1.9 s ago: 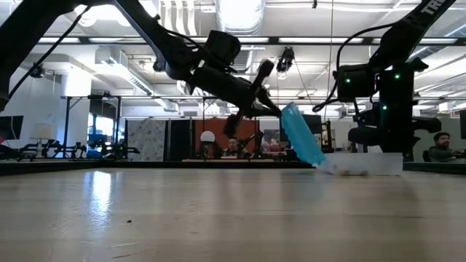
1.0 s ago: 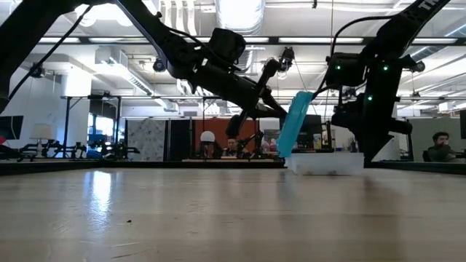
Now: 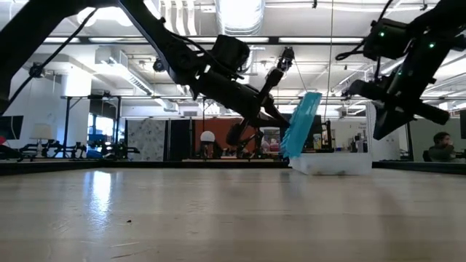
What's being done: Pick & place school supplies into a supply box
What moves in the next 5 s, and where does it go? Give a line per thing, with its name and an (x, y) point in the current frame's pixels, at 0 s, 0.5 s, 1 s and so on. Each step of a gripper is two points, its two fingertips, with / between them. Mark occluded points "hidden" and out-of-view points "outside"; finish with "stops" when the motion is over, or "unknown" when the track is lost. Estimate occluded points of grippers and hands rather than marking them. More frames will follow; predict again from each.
clear supply box with blue lid: (321, 147) (330, 157) (326, 158) (324, 158) (319, 158) stops
robot's left gripper: (288, 124)/(288, 124) (320, 131)/(320, 131) (322, 146)/(322, 146) (320, 146)/(320, 146) (320, 143)/(320, 143) (298, 97)/(298, 97) (248, 72)/(248, 72) (216, 24)/(216, 24) (194, 17)/(194, 17) (193, 41)/(193, 41) (193, 56)/(193, 56)
robot's right gripper: (376, 139)/(376, 139) (378, 139)/(378, 139) (364, 154)/(364, 154) (353, 155)/(353, 155) (352, 160)/(352, 160) (365, 132)/(365, 132) (345, 75)/(345, 75) (372, 56)/(372, 56) (374, 27)/(374, 27) (366, 70)/(366, 70) (366, 64)/(366, 64)

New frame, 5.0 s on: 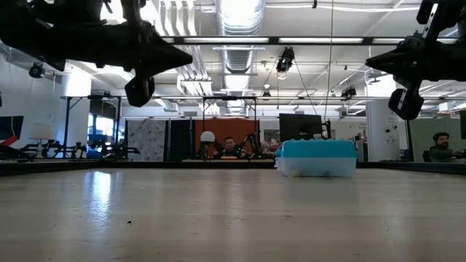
robot's left gripper: (193, 56)/(193, 56) (142, 71)/(142, 71) (124, 79)/(124, 79) (118, 55)/(118, 54) (117, 52)/(117, 52) (114, 65)/(114, 65) stops
robot's right gripper: (366, 64)/(366, 64) (366, 64)/(366, 64) (366, 64)/(366, 64) (367, 64)/(367, 64) (367, 64)/(367, 64) (367, 64)/(367, 64) (366, 67)/(366, 67) (368, 64)/(368, 64) (383, 55)/(383, 55) (384, 56)/(384, 56) (374, 63)/(374, 63)

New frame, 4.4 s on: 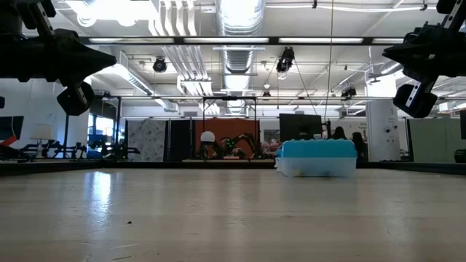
robot's right gripper: (384, 55)/(384, 55) (375, 63)/(375, 63) (376, 51)/(376, 51) (371, 58)/(371, 58) stops

